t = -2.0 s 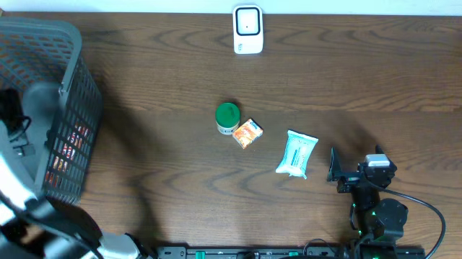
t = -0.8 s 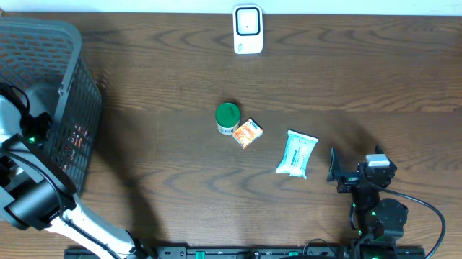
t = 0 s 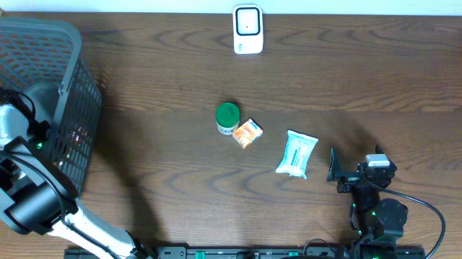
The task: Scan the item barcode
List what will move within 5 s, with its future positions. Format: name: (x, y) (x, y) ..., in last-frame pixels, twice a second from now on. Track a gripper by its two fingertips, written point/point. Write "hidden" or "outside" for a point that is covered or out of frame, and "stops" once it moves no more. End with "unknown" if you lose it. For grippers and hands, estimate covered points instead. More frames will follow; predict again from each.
red candy bar: (66, 150) (45, 119) (52, 69) (180, 124) (242, 147) (289, 144) (272, 155) stops
robot's left gripper: (63, 159)/(59, 152) (24, 131)/(23, 129) (52, 67)/(51, 64) (170, 113)/(172, 111) (237, 138)/(239, 138) (285, 141)/(291, 142) (270, 127)/(286, 134) (213, 42)/(253, 46) (36, 30)/(94, 5) outside/(28, 21) outside
robot's right gripper: (334, 147)/(374, 145) (334, 147)/(374, 145) (334, 147)/(374, 145) (334, 147)/(374, 145) (334, 147)/(374, 145) (334, 147)/(374, 145) (334, 147)/(374, 145) (334, 147)/(374, 145) (324, 146)/(362, 139) (317, 101)/(346, 93) (324, 96)/(348, 88)

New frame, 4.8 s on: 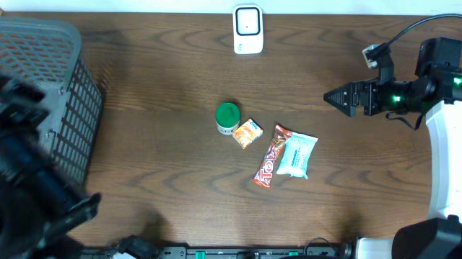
red candy bar: (273, 156) (273, 156) (273, 156) (273, 156) (272, 157) (272, 155) (283, 134) (309, 117) (318, 88) hidden hidden
light teal wipes packet: (297, 155) (297, 155) (297, 155) (297, 155) (298, 156) (300, 161) (302, 163) stops
robot's right gripper: (325, 96)/(349, 90) (312, 94)/(333, 88) (289, 115)/(303, 109) (272, 132)/(283, 122) (273, 142)/(282, 132) (277, 143)/(278, 143) (283, 116)/(283, 116) (312, 94)/(312, 94) (325, 65)/(325, 65) (270, 93)/(270, 93) (240, 136)/(240, 136)

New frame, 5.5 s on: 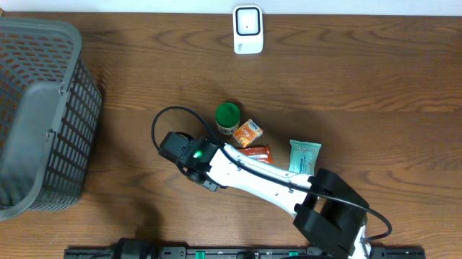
robot's right gripper: (210, 176)/(221, 155) (219, 160)/(219, 160) (243, 150)/(243, 150) (246, 158)/(246, 158) (230, 156)/(230, 156) (225, 169)/(225, 169) (213, 152)/(213, 152) (225, 157)/(225, 157) (220, 151)/(220, 151) (230, 155)/(230, 155) (223, 155)/(223, 155)

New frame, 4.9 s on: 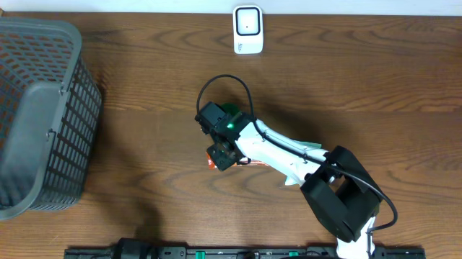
red candy bar: (240, 158) (240, 158) (236, 161) (237, 163) (238, 163) (238, 163) (238, 163) (238, 163) (230, 164) (213, 165) (213, 165)
small jar with green lid: (227, 118) (227, 118) (227, 118) (227, 118) (227, 118) hidden hidden (228, 118) (218, 120) (191, 124) (184, 126)
robot's right gripper: (225, 157)/(225, 157) (224, 160)/(224, 160) (218, 164)/(218, 164) (212, 163)/(212, 163) (215, 170)/(215, 170) (228, 147)/(229, 146) (260, 135)/(260, 135) (260, 143)/(260, 143) (259, 163)/(259, 163) (250, 162)/(250, 162) (229, 133)/(229, 133)

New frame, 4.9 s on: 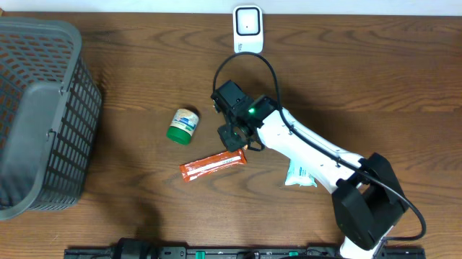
red candy bar: (213, 165) (213, 165) (213, 165) (197, 181) (191, 186) (191, 186) (191, 186) (191, 186) (191, 186) (204, 174) (220, 159)
robot's right gripper: (233, 136)/(233, 136) (231, 142)/(231, 142) (240, 163)/(240, 163) (202, 199)/(202, 199) (190, 180)/(220, 169) (184, 165)/(217, 167) (187, 162)/(217, 170) (187, 169)/(214, 176) (191, 172)/(217, 178) (193, 173)/(206, 176) (213, 174)/(213, 174)

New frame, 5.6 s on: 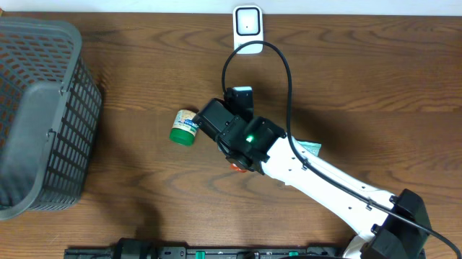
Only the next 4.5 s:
red candy bar: (239, 140) (246, 139) (253, 137) (253, 99) (248, 25) hidden (249, 13) (254, 11) (352, 4) hidden
robot's right gripper: (240, 124)/(240, 124) (246, 127)/(246, 127) (255, 120)/(255, 120) (253, 95)/(253, 95) (252, 15)/(252, 15) outside (237, 12)/(237, 12) (233, 1)/(233, 1) outside outside

